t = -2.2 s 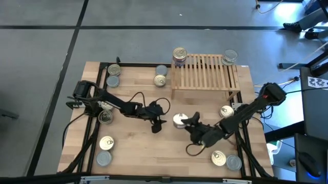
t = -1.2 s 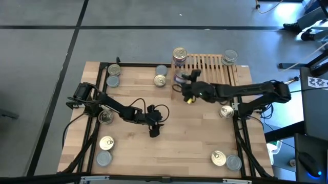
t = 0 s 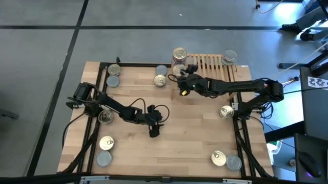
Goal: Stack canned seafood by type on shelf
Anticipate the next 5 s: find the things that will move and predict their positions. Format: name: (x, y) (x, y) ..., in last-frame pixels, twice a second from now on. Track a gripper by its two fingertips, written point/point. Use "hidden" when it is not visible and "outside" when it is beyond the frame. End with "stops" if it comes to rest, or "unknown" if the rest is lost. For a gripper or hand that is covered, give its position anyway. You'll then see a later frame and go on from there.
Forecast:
pink-label pull-tab can: (160, 81) (160, 81) (160, 81) (160, 81) (160, 81) (160, 81) (161, 86) (164, 107) (167, 124) (168, 123) (172, 123)
robot's left gripper: (163, 118)/(164, 125) (163, 118)/(164, 125) (163, 118)/(164, 125) (162, 116)/(163, 123) (156, 89)/(160, 95) (156, 77)/(161, 81) (156, 83)/(160, 88) (162, 107)/(164, 114) (169, 115)/(169, 123) (168, 121)/(167, 128) (172, 121)/(172, 128)
robot's right gripper: (178, 80)/(181, 70) (180, 77)/(184, 68) (179, 80)/(183, 72) (183, 119)/(182, 110) (180, 126)/(180, 117) (180, 127)/(180, 118) (179, 127)/(179, 118) (179, 128)/(179, 119) (178, 131)/(177, 122) (173, 138)/(171, 126) (175, 131)/(172, 121)

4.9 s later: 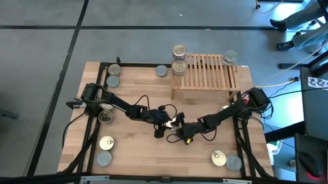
pink-label pull-tab can: (171, 123) (174, 122) (175, 121) (176, 120) (179, 125) (184, 102) (182, 77) (180, 65) stops
robot's left gripper: (171, 122)/(170, 129) (173, 120)/(173, 127) (174, 119)/(174, 125) (174, 119)/(174, 125) (172, 114)/(172, 121) (166, 118)/(166, 125) (163, 121)/(163, 129) (161, 117)/(162, 124) stops
robot's right gripper: (174, 134)/(171, 123) (179, 128)/(175, 119) (178, 126)/(175, 118) (176, 125)/(175, 121) (180, 131)/(178, 126) (183, 107)/(185, 100) (180, 76)/(182, 69) (178, 70)/(180, 64) (177, 70)/(180, 61) (180, 70)/(184, 61) (181, 71)/(185, 62)

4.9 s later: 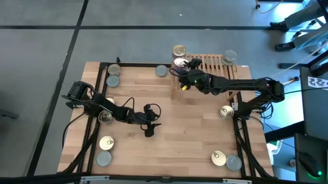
robot's left gripper: (161, 117)/(161, 124) (161, 118)/(161, 126) (161, 118)/(161, 126) (161, 119)/(161, 126) (161, 119)/(161, 126) (161, 119)/(161, 126) (161, 119)/(161, 126) (160, 119)/(161, 126) (130, 115)/(134, 121) (105, 112)/(111, 117) (106, 113)/(110, 119)
robot's right gripper: (181, 71)/(185, 62) (181, 70)/(185, 61) (182, 73)/(186, 65) (183, 72)/(188, 63) (187, 74)/(192, 63) (191, 68)/(197, 58) (188, 68)/(194, 58) (184, 100)/(186, 88) (180, 121)/(180, 109) (177, 123)/(177, 111) (177, 123)/(177, 111)

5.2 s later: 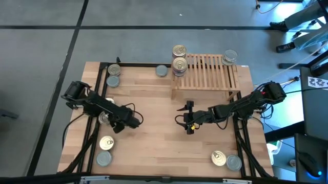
blue-label silver can: (106, 118) (113, 126) (113, 132) (111, 135) hidden hidden hidden (104, 131) hidden hidden hidden
robot's left gripper: (108, 114)/(111, 121) (124, 120)/(126, 126) (115, 123)/(118, 130) (113, 126)/(116, 133) (113, 131)/(113, 139) (114, 132)/(112, 140) (114, 133)/(111, 140) (111, 132)/(109, 137) (111, 129)/(109, 137) (105, 131)/(102, 139) (104, 128)/(103, 136)

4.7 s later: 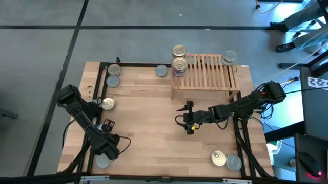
blue-label silver can: hidden hidden hidden hidden hidden hidden hidden hidden hidden (118, 124) (134, 123)
robot's left gripper: (105, 130)/(102, 138) (100, 126)/(101, 133) (96, 127)/(99, 132) (98, 128)/(102, 132) (109, 121)/(113, 125) (117, 115)/(120, 120) (109, 109)/(113, 113) (99, 115)/(103, 120) (101, 119)/(104, 124) (114, 126)/(116, 130) (133, 124)/(135, 129)

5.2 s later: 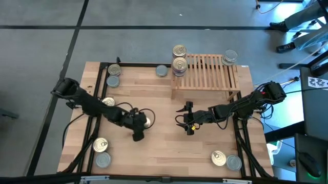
blue-label silver can: (144, 123) (162, 122) (162, 122) (162, 121) (162, 118) (163, 117) (163, 116) (166, 118) (175, 106) (180, 90) (180, 83)
robot's left gripper: (145, 123)/(146, 128) (164, 121)/(164, 126) (163, 115)/(163, 123) (162, 116)/(162, 125) (160, 113)/(161, 121) (161, 112)/(162, 119) (161, 112)/(163, 119) (161, 112)/(162, 119) (159, 105)/(161, 112) stops
robot's right gripper: (176, 125)/(176, 113) (176, 125)/(176, 113) (176, 125)/(176, 113) (174, 130)/(172, 118) (170, 133)/(167, 123) (169, 126)/(165, 117) (166, 121)/(164, 114) (168, 123)/(166, 118) (177, 116)/(178, 111) (179, 91)/(180, 85) (180, 87)/(182, 79)

